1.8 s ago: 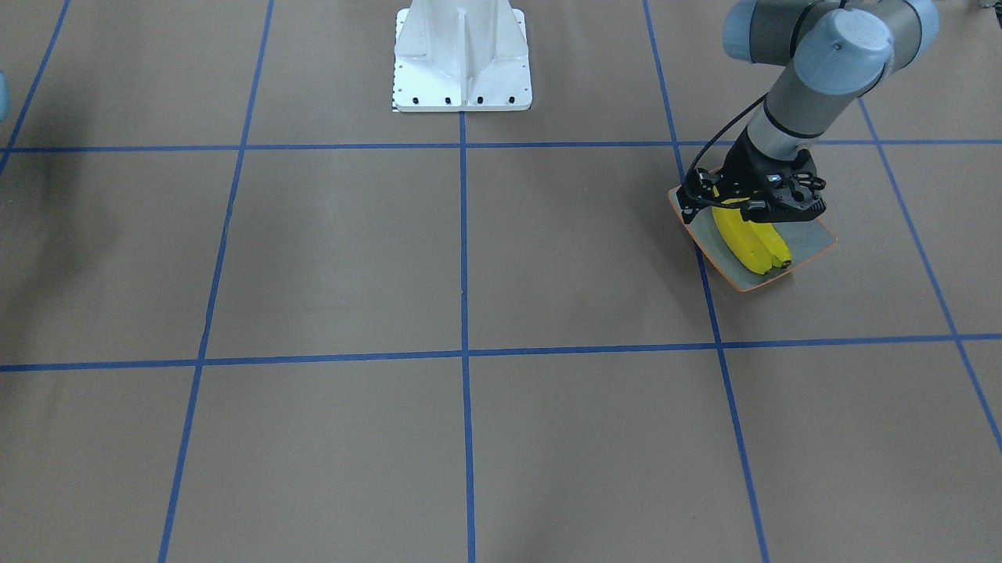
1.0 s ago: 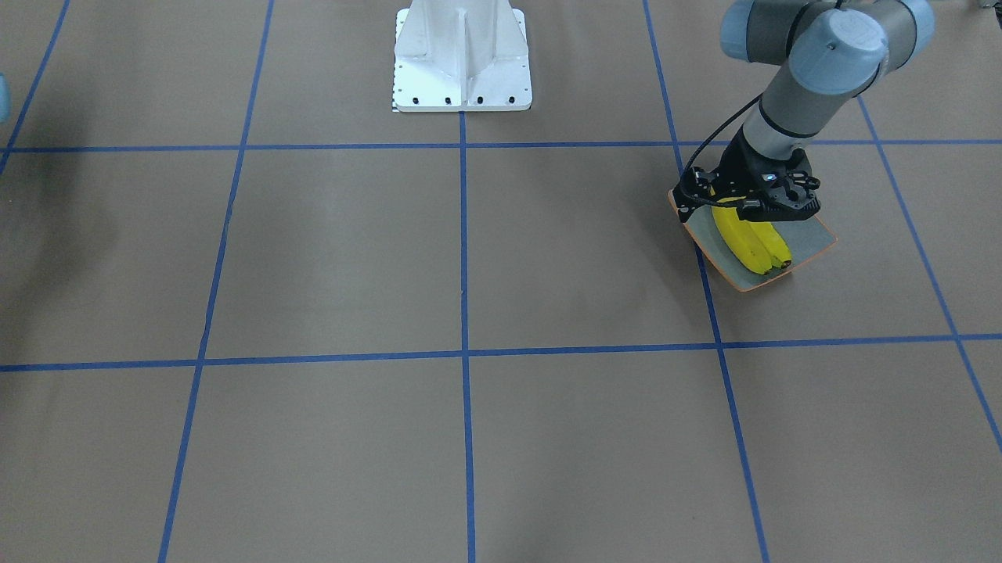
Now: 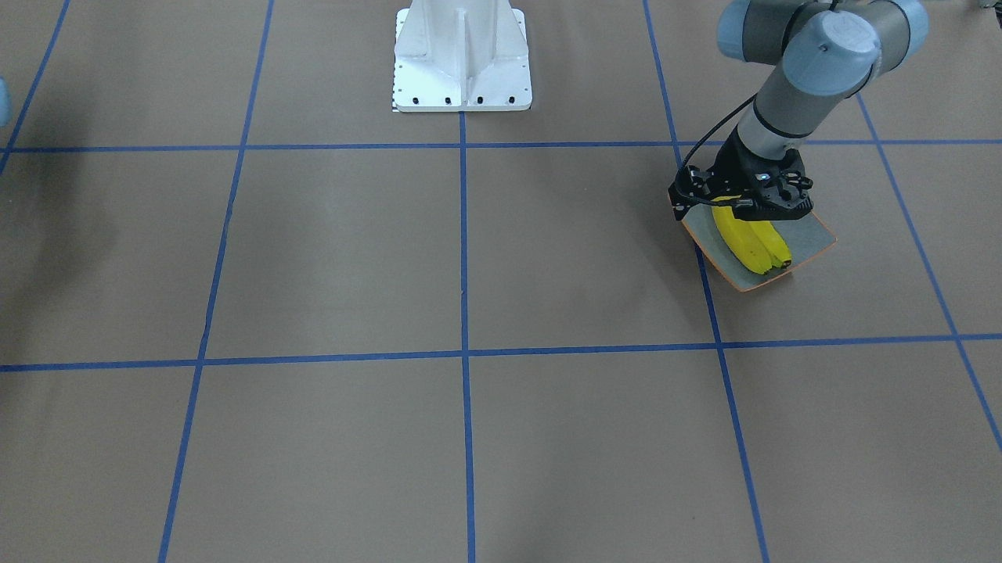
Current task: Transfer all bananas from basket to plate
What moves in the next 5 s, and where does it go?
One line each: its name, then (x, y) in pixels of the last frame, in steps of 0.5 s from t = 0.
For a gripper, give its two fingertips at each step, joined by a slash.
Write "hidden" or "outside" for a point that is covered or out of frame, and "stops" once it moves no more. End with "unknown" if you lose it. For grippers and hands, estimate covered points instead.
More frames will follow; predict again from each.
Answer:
slender yellow banana: hidden hidden hidden hidden hidden hidden hidden (290, 296) (384, 245) (476, 195) (480, 189)
robot's left gripper: (733, 215)/(679, 216) (731, 215)/(678, 215) (730, 215)/(677, 216) (731, 216)/(678, 218) (731, 227)/(679, 228) (715, 234)/(662, 233) (680, 237)/(627, 235) (632, 236)/(584, 227) (596, 221)/(555, 200) (551, 198)/(510, 170) (542, 198)/(500, 171)
robot's right gripper: outside outside outside outside outside outside (158, 303)/(126, 314) (337, 239)/(312, 250) (449, 182)/(426, 197) (504, 140)/(484, 158) (515, 118)/(495, 138)

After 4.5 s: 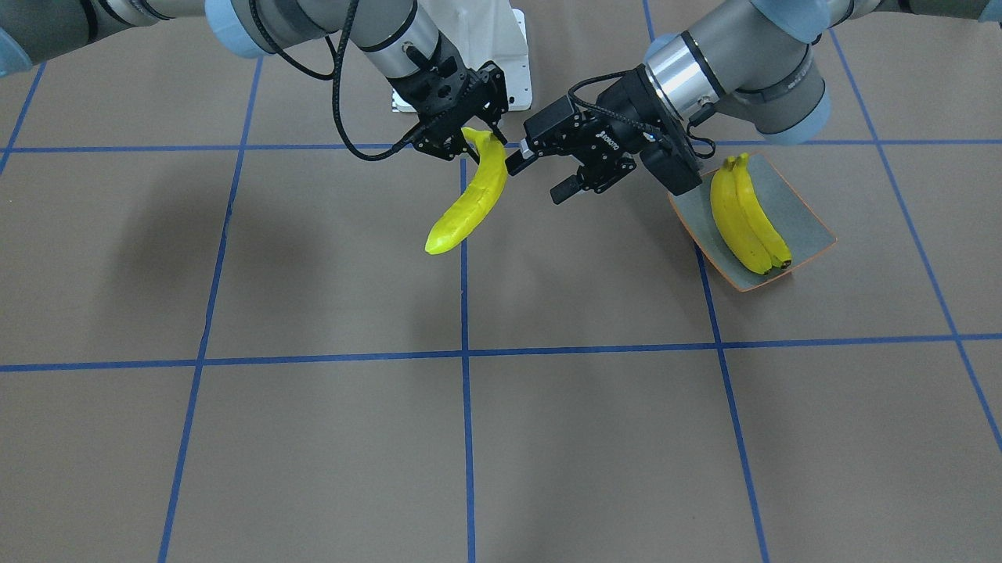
slender yellow banana: (476, 195) (479, 189) (483, 182) (487, 176) (492, 178) (498, 180) (501, 183) (534, 197) (591, 218) (674, 214) (762, 196)
robot's left gripper: (552, 198)/(511, 170) (542, 198)/(500, 170) (528, 191)/(486, 163) (517, 182)/(475, 155) (506, 179)/(472, 157) (499, 169)/(479, 158) (500, 171)/(481, 161) (516, 187)/(498, 179) (589, 211)/(572, 207) (695, 203)/(683, 202) (752, 189)/(743, 188)
robot's right gripper: (503, 141)/(483, 159) (515, 119)/(495, 138) (516, 114)/(497, 133) (517, 111)/(498, 131) (517, 111)/(497, 131) (515, 114)/(495, 133) (524, 99)/(481, 135) (500, 77)/(449, 122) (407, 119)/(351, 159) (368, 160)/(310, 193) (366, 174)/(308, 204)

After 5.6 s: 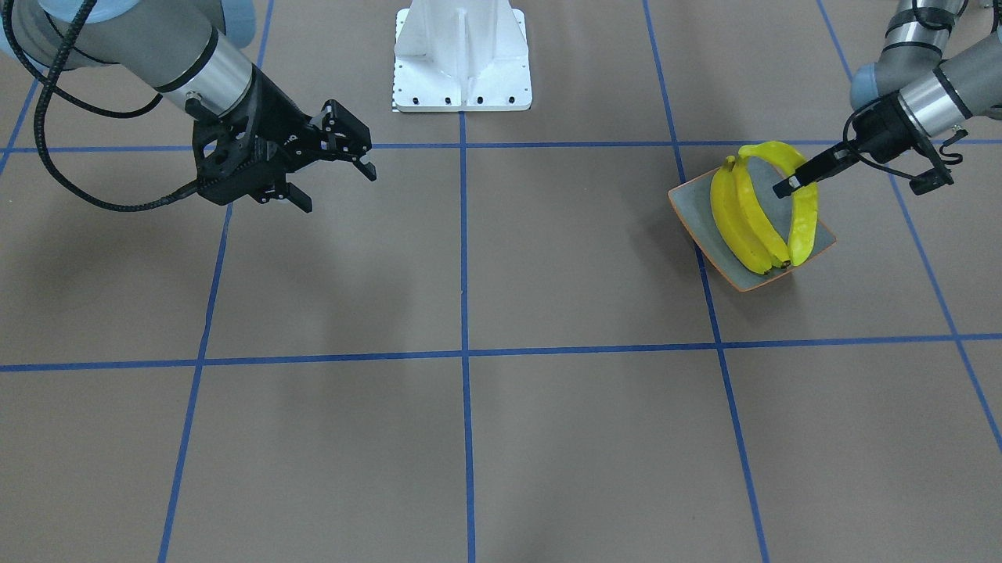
slender yellow banana: (800, 197) (807, 200) (813, 202) (820, 205) (817, 220) (814, 237) (810, 254) stops
robot's left gripper: (788, 196)/(781, 198) (797, 207)/(791, 210) (798, 202)/(792, 204) (800, 202)/(794, 203) (799, 199)/(793, 200) (807, 194)/(794, 195) (805, 195)/(792, 196) (797, 184)/(783, 182) (795, 197)/(780, 194) (775, 224)/(755, 222) (763, 234)/(740, 231)
robot's right gripper: (377, 178)/(319, 208) (378, 181)/(320, 209) (375, 183)/(317, 211) (372, 185)/(315, 212) (371, 187)/(314, 213) (370, 188)/(313, 214) (369, 189)/(312, 215) (354, 198)/(295, 224) (246, 254)/(182, 280) (14, 302)/outside outside

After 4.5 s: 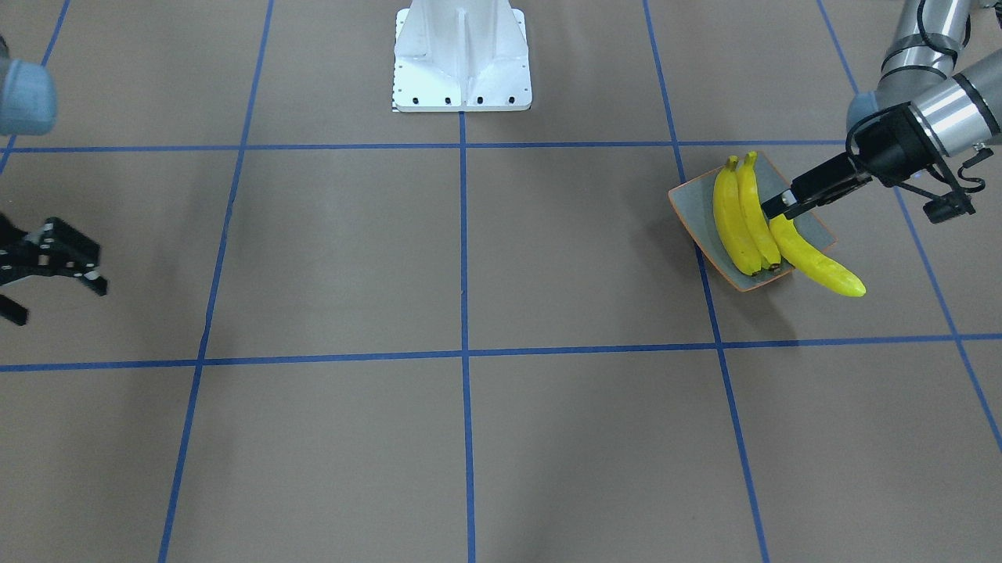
robot's left gripper: (775, 223)/(756, 221) (764, 234)/(740, 231) (745, 240)/(720, 237) (739, 243)/(713, 240) (733, 244)/(707, 241) (720, 245)/(693, 241) (714, 245)/(686, 242) (709, 244)/(681, 240) (708, 243)/(680, 240) stops
robot's right gripper: (23, 301)/outside outside outside outside outside outside outside outside outside outside outside

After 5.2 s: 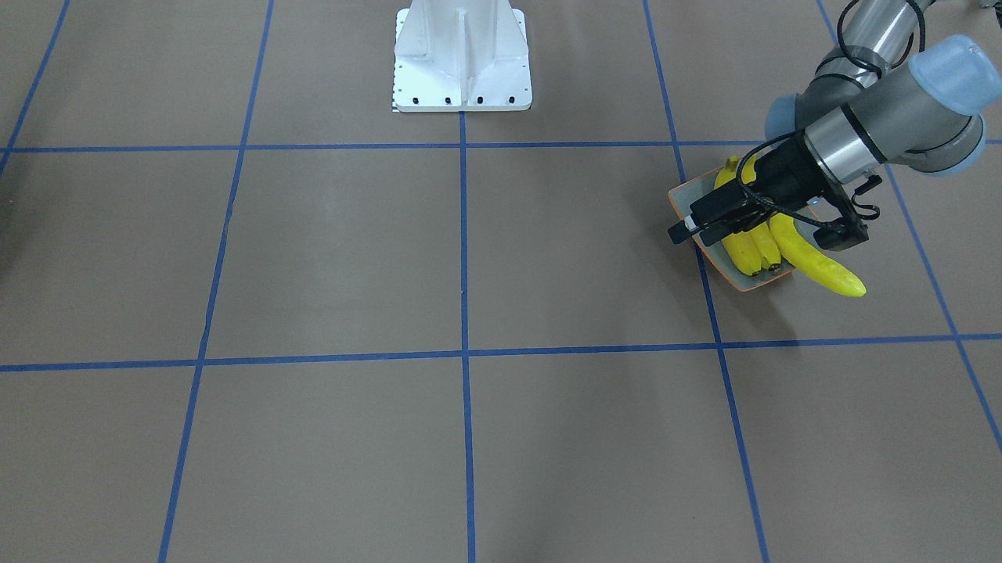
curved yellow banana: hidden hidden hidden hidden hidden hidden hidden hidden (60, 268) (102, 218) (127, 169)
robot's left gripper: (701, 242)/(672, 238) (701, 241)/(672, 237) (699, 242)/(670, 238) (699, 244)/(670, 241) (700, 245)/(671, 243) (700, 245)/(672, 243) (699, 245)/(671, 242) (690, 244)/(661, 241) (631, 225)/(600, 212) (519, 165)/(481, 135) (441, 104)/(403, 62)
robot's right gripper: outside outside outside outside outside outside outside outside (17, 286)/(5, 299) (77, 219)/(72, 238) (102, 175)/(102, 197)

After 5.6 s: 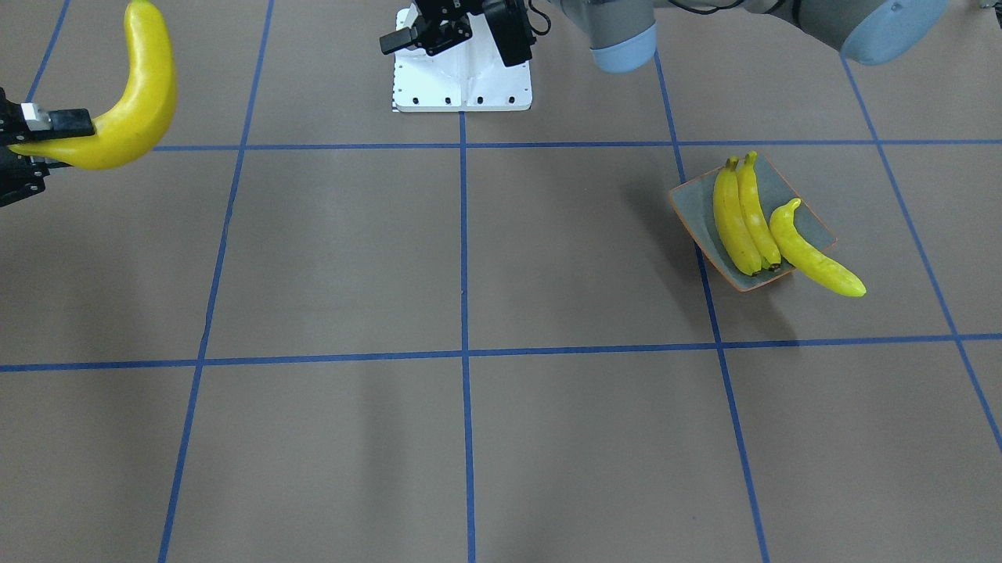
curved yellow banana: (135, 109) (134, 114) (133, 118) (133, 119) (132, 116) (132, 118) (133, 119) (149, 132) (208, 175) (267, 219) (315, 253)
robot's left gripper: (379, 45)/outside (307, 24)/outside (211, 64)/outside (192, 105)/(129, 46) (182, 102)/(118, 44) (172, 105)/(106, 49) (151, 106)/(87, 55) (133, 107)/(100, 85) (132, 104)/(99, 82) (204, 172)/(174, 155) (342, 232)/(314, 219)
robot's right gripper: (98, 129)/(106, 153) (107, 131)/(116, 154) (98, 143)/(109, 164) (90, 140)/(102, 162) (93, 136)/(105, 158) (96, 135)/(108, 157) (98, 136)/(109, 158) (97, 142)/(109, 163) (64, 131)/(98, 185) (15, 165)/(39, 222) outside

